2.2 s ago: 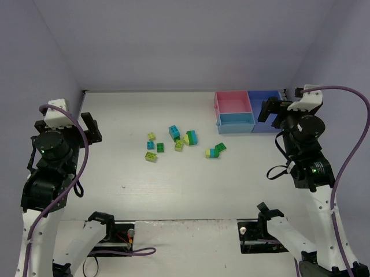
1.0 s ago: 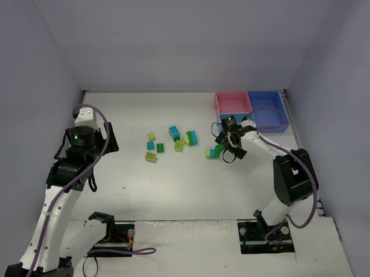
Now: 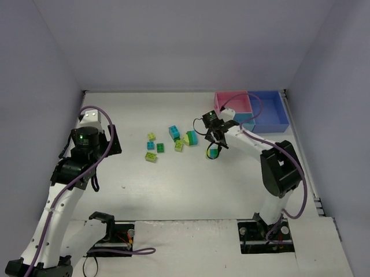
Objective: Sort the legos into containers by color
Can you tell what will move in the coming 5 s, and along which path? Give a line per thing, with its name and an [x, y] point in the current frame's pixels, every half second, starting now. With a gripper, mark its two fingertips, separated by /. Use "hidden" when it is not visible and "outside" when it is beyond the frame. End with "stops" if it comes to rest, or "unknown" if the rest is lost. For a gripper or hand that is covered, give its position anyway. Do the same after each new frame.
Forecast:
lime lego brick: [179, 145] [179, 145] [179, 145] [179, 145] hidden hidden hidden hidden hidden hidden [232, 112]
robot's left gripper: [97, 145]/[118, 141] [104, 151]/[123, 148] [104, 152]/[124, 149] [104, 152]/[123, 148] [104, 151]/[123, 148] [104, 151]/[123, 149] [104, 152]/[124, 149] [105, 152]/[124, 149] [105, 152]/[124, 149] [105, 152]/[124, 149] [100, 150]/[120, 147]
robot's right gripper: [212, 138]/[217, 140] [269, 103]/[274, 106] [257, 109]/[274, 114] [189, 120]/[197, 118] [173, 145]/[186, 146] [174, 145]/[180, 146] [188, 134]/[193, 134] [234, 95]/[238, 96] [219, 100]/[234, 100] [162, 139]/[172, 128] [146, 164]/[153, 152]

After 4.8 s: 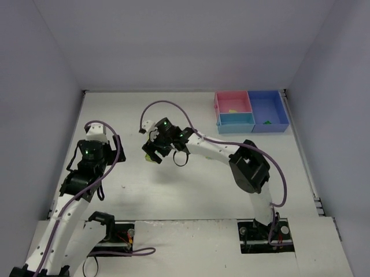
lime lego brick: [151, 156] [151, 156] hidden hidden hidden [238, 102] [238, 102] [238, 102] [238, 102] [238, 102] hidden
robot's right gripper: [151, 160]/[159, 148] [145, 164]/[151, 154] [151, 150]/[153, 147] [236, 88]/[241, 88] [226, 102]/[242, 101] [171, 125]/[184, 121] [156, 147]/[169, 144] [159, 147]/[162, 147] [192, 107]/[197, 107] [265, 104]/[271, 106] [230, 100]/[244, 102]

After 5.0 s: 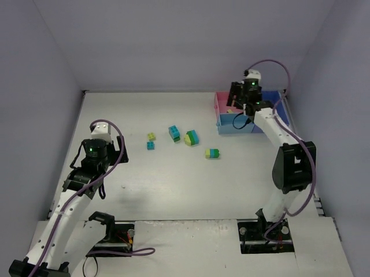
small teal lego brick: [150, 145] [150, 145] hidden hidden hidden hidden [224, 122] stops
robot's right gripper: [230, 100]/[243, 102] [154, 138]/[168, 135] [141, 144]/[153, 142] [147, 144]/[151, 143] [193, 108]/[198, 107] [232, 113]/[237, 113] [225, 115]/[236, 115] [160, 121]/[174, 114] [146, 144]/[157, 136] [147, 139]/[151, 136] [157, 124]/[162, 122]

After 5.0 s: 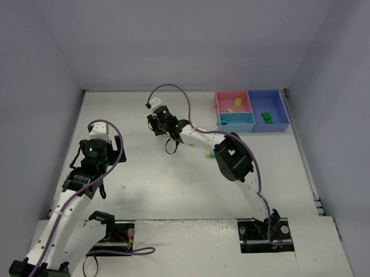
rounded teal printed lego: hidden [174, 132] [174, 132] [174, 132] [174, 132] [174, 132] [173, 133] [170, 125] [168, 113] [170, 117] [171, 123]
small green lego brick: hidden hidden hidden hidden hidden hidden hidden [173, 122] [177, 110] [180, 114] [181, 119]
small green lego brick: hidden [176, 138] [176, 138] [176, 138] [176, 138] [176, 138] [174, 140] [172, 131] [174, 120] [177, 124] [177, 130]
robot's left gripper: [102, 152]/[122, 150] [104, 153]/[123, 150] [110, 154]/[129, 152] [134, 135]/[152, 135] [165, 125]/[181, 121] [169, 137]/[180, 133] [174, 135]/[177, 134] [168, 129]/[172, 129] [166, 115]/[168, 117] [168, 121]/[169, 123] [169, 126]/[170, 129]
robot's right gripper: [154, 127]/[158, 125] [233, 92]/[238, 92] [228, 101]/[242, 102] [221, 100]/[235, 101] [226, 119]/[240, 122] [227, 128]/[242, 131] [227, 130]/[241, 133] [214, 129]/[226, 128] [192, 132]/[197, 125] [184, 128]/[186, 119] [182, 126]/[182, 118]

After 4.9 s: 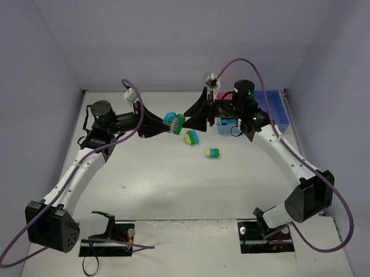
rounded teal printed lego: [171, 122] [172, 124] [170, 124] [168, 121] [166, 121] [168, 116] [171, 114] [175, 116] [177, 119] [175, 120] [174, 123]
small green lego brick: [181, 119] [181, 121] [186, 124] [230, 102] [261, 106] [258, 115] hidden hidden hidden [257, 117] [257, 117]
small green lego brick: [177, 130] [177, 132] [176, 131] [174, 128] [173, 127] [175, 123] [178, 121] hidden hidden hidden [263, 114]
robot's left gripper: [169, 126]/[170, 128] [169, 128]/[170, 130] [169, 128]/[169, 130] [166, 124]/[166, 126] [164, 124]/[166, 126] [166, 121]/[167, 123] [168, 115]/[169, 116] [175, 121]/[176, 123] [175, 123]/[176, 125] [172, 122]/[173, 123] [171, 126]/[172, 127]
robot's right gripper: [182, 125]/[183, 117] [178, 126]/[178, 121] [182, 127]/[182, 123] [223, 102]/[226, 100] [261, 100]/[268, 102] [243, 92]/[253, 93] [188, 126]/[189, 118] [179, 130]/[179, 123] [185, 130]/[184, 127] [234, 103]/[237, 103] [257, 101]/[270, 105]

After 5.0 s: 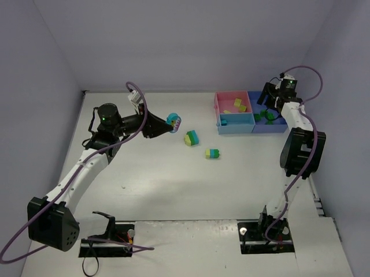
rounded teal printed lego: [173, 123] [175, 125] [176, 127] [177, 129] [195, 115] [229, 108] [233, 120] stops
robot's left gripper: [171, 126]/[172, 127] [172, 129]/[173, 131] [174, 130]/[174, 132] [176, 132]/[176, 134] [167, 130]/[175, 136] [154, 136]/[166, 141] [153, 137]/[166, 141] [155, 139]/[168, 141] [153, 144]/[166, 144] [151, 146]/[164, 144] [150, 148]/[163, 145]
robot's right gripper: [258, 101]/[270, 105] [224, 94]/[234, 91] [185, 127]/[185, 116] [179, 130]/[178, 127] [203, 110]/[205, 108] [229, 110]/[234, 110] [226, 116]/[236, 117] [210, 112]/[223, 111] [189, 131]/[205, 127] [181, 142]/[196, 137] [185, 143]/[196, 139]

